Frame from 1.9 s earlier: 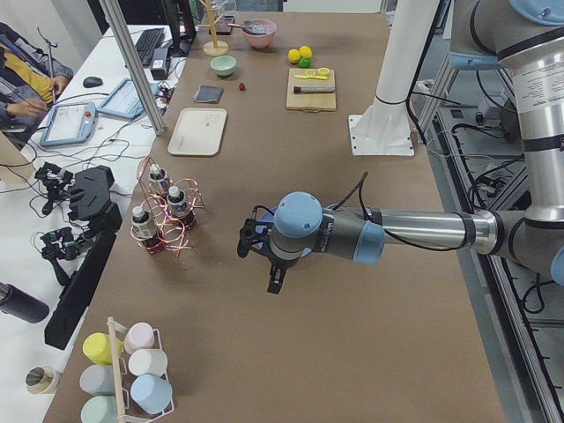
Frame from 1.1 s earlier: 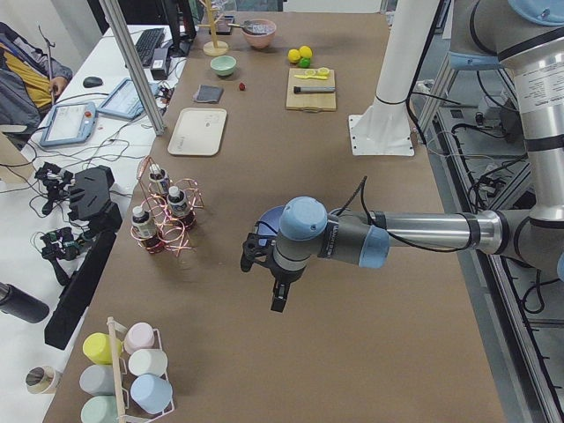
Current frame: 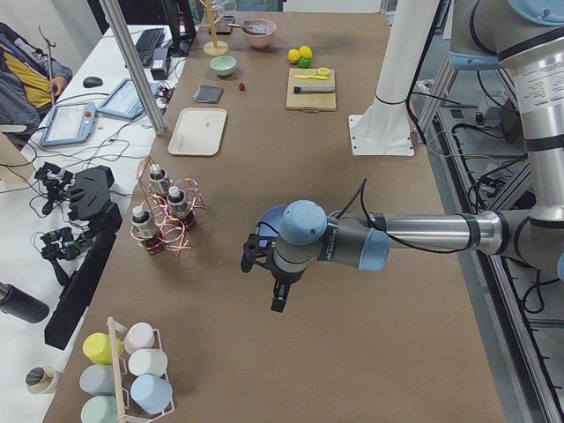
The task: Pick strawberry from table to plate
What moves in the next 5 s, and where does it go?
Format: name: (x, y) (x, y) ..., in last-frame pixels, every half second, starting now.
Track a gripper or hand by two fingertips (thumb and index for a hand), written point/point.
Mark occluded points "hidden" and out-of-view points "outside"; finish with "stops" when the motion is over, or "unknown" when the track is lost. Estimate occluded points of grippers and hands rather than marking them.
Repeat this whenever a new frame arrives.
blue plate: (285, 233) (285, 233) (285, 233) (285, 233) (285, 233) (285, 233) (285, 233) (285, 233) (290, 228) (286, 196) (276, 150)
robot's left gripper: (276, 305)/(283, 274) (276, 305)/(284, 274) (281, 307)/(288, 276) (283, 305)/(291, 275) (284, 279)/(290, 253) (277, 270)/(282, 248) (277, 273)/(281, 256) (278, 267)/(282, 254) (284, 260)/(284, 258) (281, 222)/(281, 221) (277, 164)/(277, 163)
robot's right gripper: (286, 4)/outside (286, 5)/outside (286, 5)/outside (288, 7)/(285, 1) (290, 10)/(286, 5) (289, 11)/(285, 7) (290, 12)/(285, 7) (290, 12)/(285, 7) (289, 11)/(284, 6) (276, 14)/(271, 8) (263, 34)/(260, 28)

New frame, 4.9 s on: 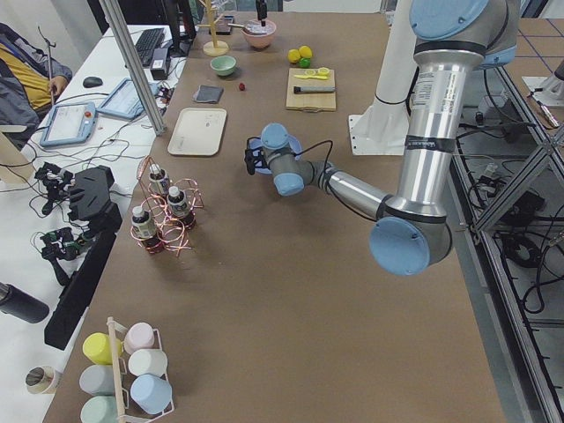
blue plate: (275, 154) (281, 135) (287, 124) (291, 125) stops
small red strawberry: (241, 86) (241, 86) (241, 86) (241, 86) (241, 86) (241, 86) hidden hidden (292, 123) stops
robot's left gripper: (277, 175)/(277, 174) (286, 141)/(286, 141) (293, 141)/(293, 140) (298, 141)/(298, 140) (300, 142)/(299, 136) (302, 144)/(298, 129) (299, 139)/(294, 124) (268, 154)/(266, 138) (252, 169)/(252, 152) stops
robot's right gripper: (264, 29)/(261, 23) (255, 55)/(252, 48) (249, 78)/(247, 71) (245, 87)/(243, 78) (243, 90)/(242, 82) (243, 90)/(243, 85) (241, 88)/(241, 85) (262, 106)/(262, 104) (286, 129)/(286, 126) (291, 129)/(291, 126) (290, 124)/(290, 119)

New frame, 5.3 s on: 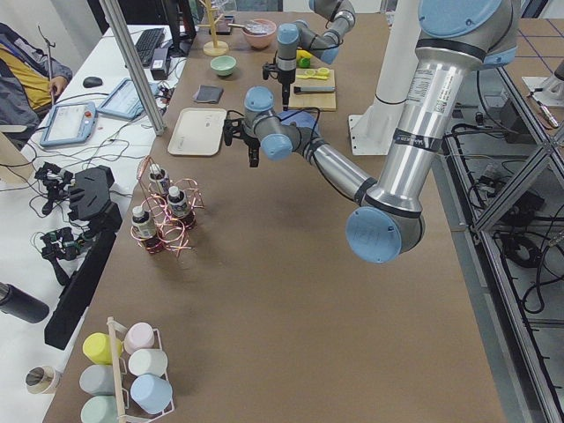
thin metal reacher stick: (51, 72) (51, 72) (51, 72) (51, 72) (51, 72) (51, 72) (51, 72) (51, 73) (50, 74) (47, 69) (44, 62)
human hand on the left: outside outside outside outside (8, 40)/(15, 37) (10, 53)/(17, 55) (15, 67)/(21, 73) (25, 86)/(31, 91) (36, 105)/(42, 109) (41, 113)/(46, 117) (40, 113)/(46, 116)
human hand on the right: (51, 84)/(50, 92) (51, 84)/(50, 92) (51, 84)/(50, 92) (51, 84)/(50, 92) (51, 84)/(50, 92) (51, 84)/(50, 92) (51, 83)/(50, 91) (50, 82)/(50, 89) (50, 81)/(50, 87) (47, 74)/(46, 81) (45, 67)/(41, 74)
robot's left gripper: (252, 166)/(251, 149) (237, 188)/(240, 169) (237, 250)/(247, 224) (245, 287)/(257, 257) (249, 293)/(260, 262) (251, 294)/(262, 263) (250, 295)/(261, 264) stops
robot's right gripper: (283, 109)/(284, 100) (261, 64)/(260, 55) (266, 23)/(263, 15) (278, 10)/(275, 3) stops

